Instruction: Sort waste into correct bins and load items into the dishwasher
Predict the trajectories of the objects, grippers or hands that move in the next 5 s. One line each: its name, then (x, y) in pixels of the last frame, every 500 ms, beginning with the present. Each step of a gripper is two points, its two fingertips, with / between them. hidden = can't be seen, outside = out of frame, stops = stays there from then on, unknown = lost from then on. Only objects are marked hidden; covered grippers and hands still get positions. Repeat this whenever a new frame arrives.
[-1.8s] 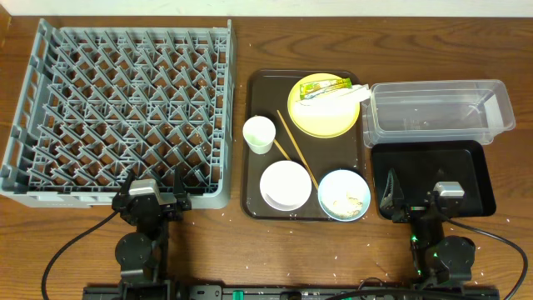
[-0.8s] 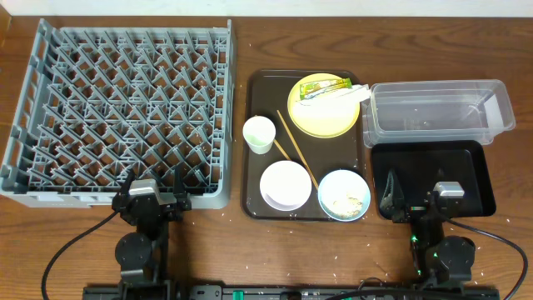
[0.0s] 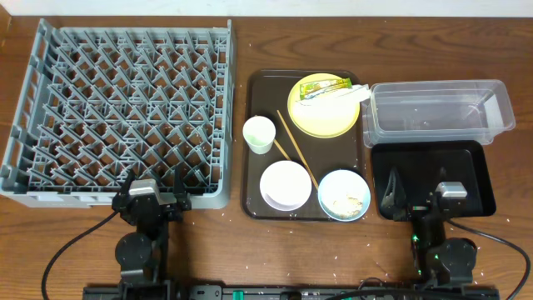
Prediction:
green-yellow snack wrapper: (325, 87) (325, 87) (325, 87) (325, 87) hidden hidden hidden (418, 111) stops
white paper napkin: (335, 99) (335, 99) (335, 99) (335, 99) (335, 99) (337, 93) (372, 106) (407, 119) (426, 126) stops
robot's right gripper: (394, 168)/(439, 169) (389, 149)/(438, 136) (331, 82)/(370, 72) (299, 85)/(332, 92) (309, 90)/(335, 113) (319, 95)/(322, 97) (313, 93)/(313, 93) (422, 88)/(422, 88) (382, 77)/(412, 95) (310, 165)/(334, 170) (319, 183)/(328, 186)

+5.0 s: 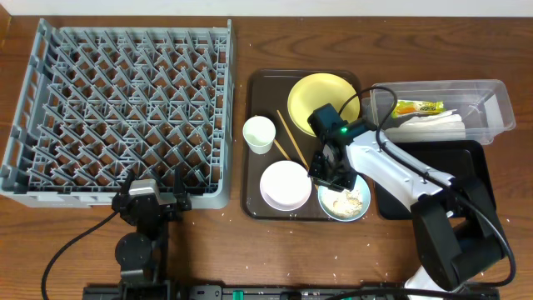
light blue bowl: (344, 195) (356, 173) (380, 169) (410, 171) (437, 163) (441, 164) (430, 168) (397, 164) (358, 161) (342, 172) (340, 171)
rice and food scraps: (346, 203) (357, 179) (382, 178) (411, 189) (429, 196) stops
robot's right gripper: (319, 183)/(328, 186) (323, 177)/(323, 177) (383, 149)/(383, 149) (407, 169)/(407, 169) (445, 160)/(445, 160) (448, 160)/(448, 160) (446, 162)/(446, 162) (397, 151)/(397, 151) (330, 166)/(330, 166) (315, 177)/(327, 175) (292, 133)/(316, 128)

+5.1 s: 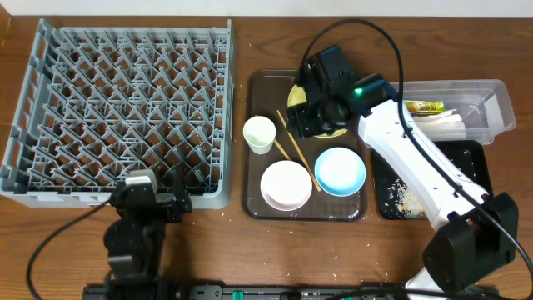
white cup: (259, 134) (259, 134) (262, 131) (273, 105) (276, 88) (261, 99) (253, 105) (254, 103) (254, 101) (235, 109) (206, 124)
robot's left gripper: (136, 174)/(177, 169) (158, 128)/(198, 126) (175, 127)/(210, 125) (219, 119)/(238, 114) (248, 115)/(251, 111) (251, 116)/(256, 113) (252, 116)/(255, 114) (252, 113)/(255, 111) (252, 105)/(255, 106) (237, 94)/(241, 93) (179, 128)/(202, 115)
robot's right gripper: (288, 126)/(313, 121) (268, 120)/(291, 117) (275, 137)/(275, 137) (310, 85)/(310, 85) (280, 86)/(280, 86) (258, 97)/(258, 97) (254, 104)/(254, 104) (255, 108)/(255, 108) (253, 110)/(256, 108) (280, 88)/(289, 86) (296, 93)/(317, 93)

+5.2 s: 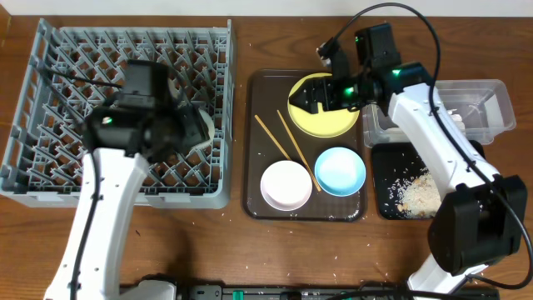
white cup: (197, 129) (195, 170) (199, 178) hidden hidden hidden hidden hidden hidden (203, 178) (203, 178)
pale pink bowl: (286, 185) (286, 185) (286, 185) (286, 185) (286, 185) (291, 180) (291, 177) (289, 176) (290, 176) (291, 164) (264, 137)
wooden chopstick: (283, 151) (283, 151) (283, 151) hidden hidden hidden (287, 141) (287, 140) stops
robot's left gripper: (174, 143)/(201, 132) (176, 177)/(202, 167) (174, 177)/(207, 164) (218, 152)/(251, 147) (256, 170)/(284, 175) (272, 179)/(273, 179) (255, 148)/(256, 148) (245, 139)/(265, 142) (265, 171)/(280, 173) (271, 176)/(272, 176) (255, 146)/(256, 146)
robot's right gripper: (291, 101)/(314, 99) (291, 106)/(316, 103) (292, 107)/(316, 104) (304, 102)/(329, 99) (331, 91)/(361, 89) (332, 91)/(362, 88) (328, 92)/(366, 89) (328, 92)/(366, 89) (328, 92)/(366, 89) (328, 92)/(366, 89) (336, 70)/(372, 73)

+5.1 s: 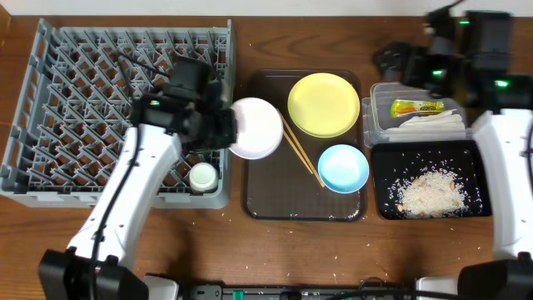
pale pink bowl: (254, 128) (200, 117) (167, 108) (162, 103) (177, 109) (182, 113) (195, 121) (203, 133) stops
robot's left gripper: (234, 138)/(235, 138) (173, 128)/(175, 128) (129, 115)/(130, 114) (147, 103)/(148, 103) (159, 105)/(160, 105) (162, 111)/(163, 111) (178, 123)/(184, 124) (196, 130)/(223, 135) (283, 131)/(313, 132) (318, 163)/(339, 162) (324, 166)/(335, 165)
robot's right gripper: (371, 57)/(408, 66) (496, 54)/(528, 81) (502, 56)/outside stops

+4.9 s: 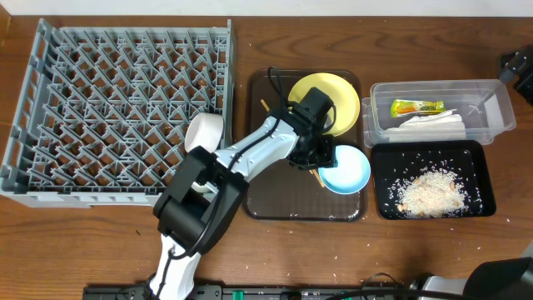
light blue bowl: (345, 169) (349, 167) (339, 127) (224, 75) (147, 62) (165, 77) (178, 81) (189, 81) (205, 84) stops
robot's left gripper: (323, 165)/(336, 164) (329, 166)/(331, 166) (310, 126)/(312, 125) (189, 83)/(191, 82) (125, 79)/(127, 79) (156, 77)/(157, 77) (170, 77)/(171, 77) (183, 75)/(194, 76) (196, 78)/(216, 82) (237, 69)/(270, 70) (283, 104)/(310, 97)

